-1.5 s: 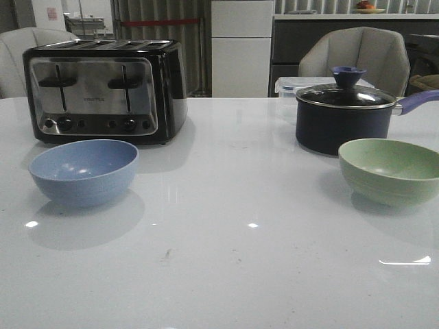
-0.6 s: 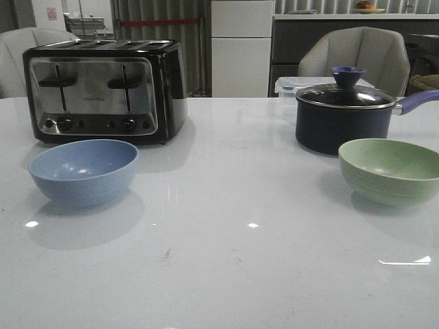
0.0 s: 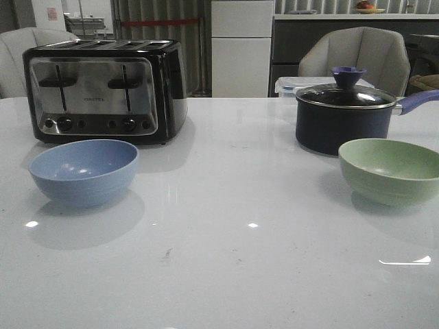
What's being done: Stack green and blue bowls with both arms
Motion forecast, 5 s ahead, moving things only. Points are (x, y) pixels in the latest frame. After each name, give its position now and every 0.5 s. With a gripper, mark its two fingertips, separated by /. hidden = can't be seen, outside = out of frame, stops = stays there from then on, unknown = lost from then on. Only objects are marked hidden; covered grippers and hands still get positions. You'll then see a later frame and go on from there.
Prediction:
green bowl: (393, 172) (393, 172) (393, 172) (393, 172) (393, 172) (380, 159) (367, 146) (331, 136) (227, 194) (224, 210) (224, 210)
robot's right gripper: outside outside outside outside outside (422, 183)/outside (433, 182)/outside (365, 133)/(379, 132) (257, 190)/(270, 189) (247, 199)/(272, 195) (255, 107)/(282, 102)

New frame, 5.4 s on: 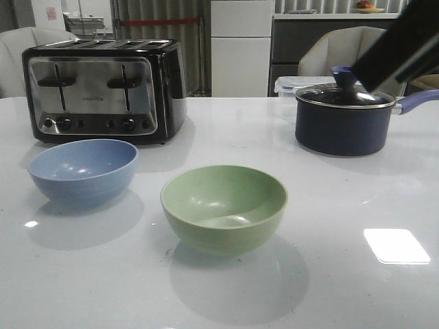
blue bowl: (84, 173) (84, 173) (84, 173) (84, 173) (82, 172) (107, 108) (173, 93) (197, 138) (221, 183) (226, 193) (226, 193)
robot's left gripper: outside outside outside/(30, 131) (29, 178)/(63, 180) (47, 173)/(57, 174) (62, 96)/(71, 97) (161, 93)/(169, 94) (193, 161)/(200, 163) (187, 176)/(204, 181) (168, 95)/(196, 100) (32, 16)/(61, 21)
robot's right gripper: (354, 83)/(384, 75) (399, 103)/(428, 93) (399, 104)/(429, 94) stops

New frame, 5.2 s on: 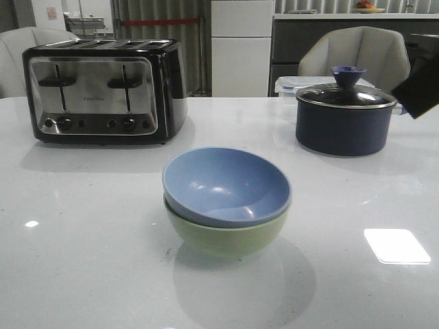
robot's right gripper: (401, 106)/(430, 95) (401, 106)/(430, 96) (412, 105)/(424, 101) (412, 105)/(424, 101) (412, 105)/(424, 101) (412, 105)/(424, 101) (412, 105)/(424, 101) (412, 105)/(424, 101) (428, 94)/outside outside outside

